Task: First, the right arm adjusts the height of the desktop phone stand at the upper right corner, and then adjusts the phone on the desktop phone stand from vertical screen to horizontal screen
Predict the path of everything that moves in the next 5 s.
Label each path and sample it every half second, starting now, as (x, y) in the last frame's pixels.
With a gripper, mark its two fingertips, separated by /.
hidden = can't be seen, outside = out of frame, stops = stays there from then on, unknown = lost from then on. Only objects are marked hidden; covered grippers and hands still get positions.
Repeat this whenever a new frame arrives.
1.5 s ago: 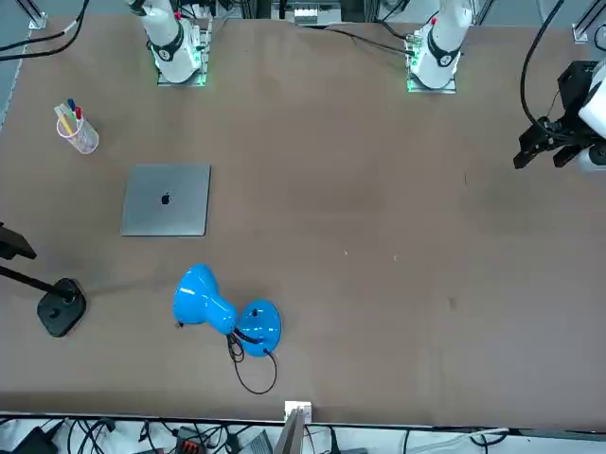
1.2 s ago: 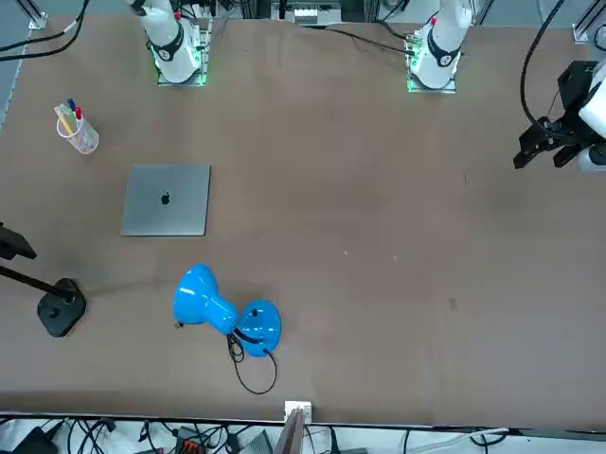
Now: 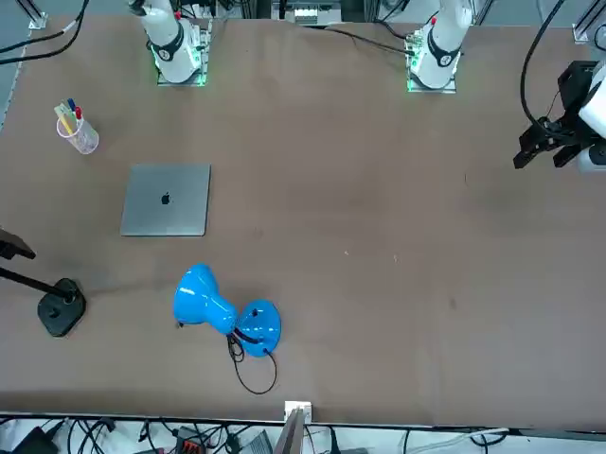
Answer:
black smartphone: (6, 240) (10, 242) (17, 245) (24, 248) (30, 251) stops
left gripper: outside outside (8, 268)/(4, 281) (16, 271)/(12, 285) (23, 275)/(18, 289) (27, 277)/(22, 291) (27, 275)/(24, 293) (18, 272)/(15, 294) (12, 270)/(7, 290) (16, 264)/(11, 285) (32, 262)/(15, 281)

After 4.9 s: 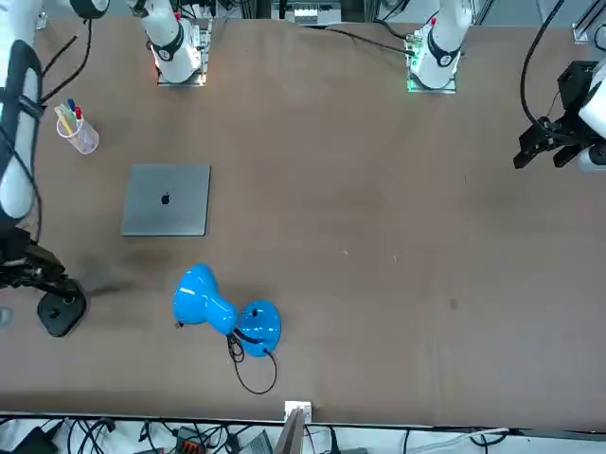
left gripper: (28, 262)/(13, 282) (43, 262)/(21, 280) (50, 261)/(32, 279) (50, 259)/(38, 281) (48, 256)/(38, 280) (45, 254)/(34, 277) (41, 251)/(29, 273) (38, 249)/(25, 270) (36, 247)/(25, 267) (35, 246)/(25, 263) (34, 245)/(25, 260)

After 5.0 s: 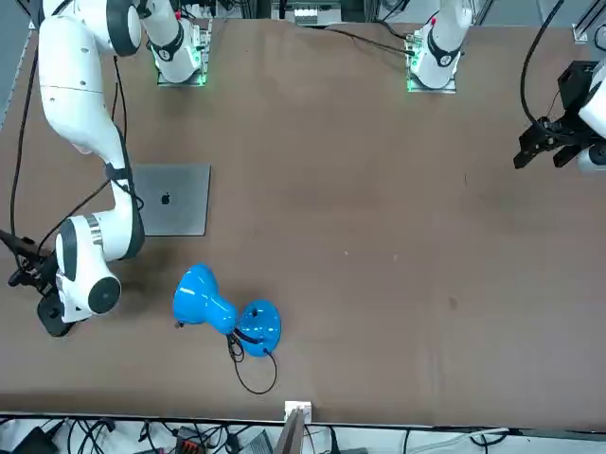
left gripper: (34, 245)/(25, 260) (34, 245)/(25, 260) (35, 245)/(27, 261) (33, 244)/(30, 262) (30, 244)/(32, 262) (28, 245)/(34, 262) (27, 245)/(36, 262) stops

